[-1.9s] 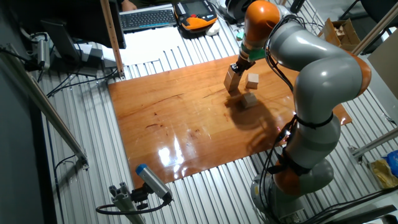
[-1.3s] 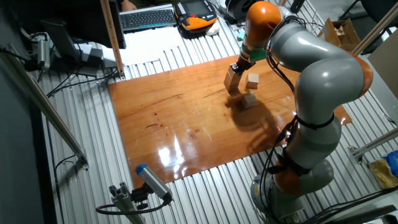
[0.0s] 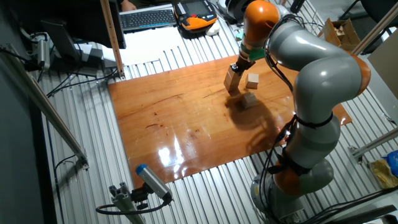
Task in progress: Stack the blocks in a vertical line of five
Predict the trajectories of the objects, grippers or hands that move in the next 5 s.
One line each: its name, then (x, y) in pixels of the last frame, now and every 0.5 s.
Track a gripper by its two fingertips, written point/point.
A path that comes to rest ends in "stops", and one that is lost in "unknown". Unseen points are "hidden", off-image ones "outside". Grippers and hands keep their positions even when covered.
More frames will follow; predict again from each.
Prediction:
gripper: (238, 74)/(238, 74) (238, 74)/(238, 74) (238, 74)/(238, 74) (238, 74)/(238, 74) (238, 74)/(238, 74) (241, 72)/(241, 72) (248, 69)/(248, 69) (253, 68)/(253, 68) stops

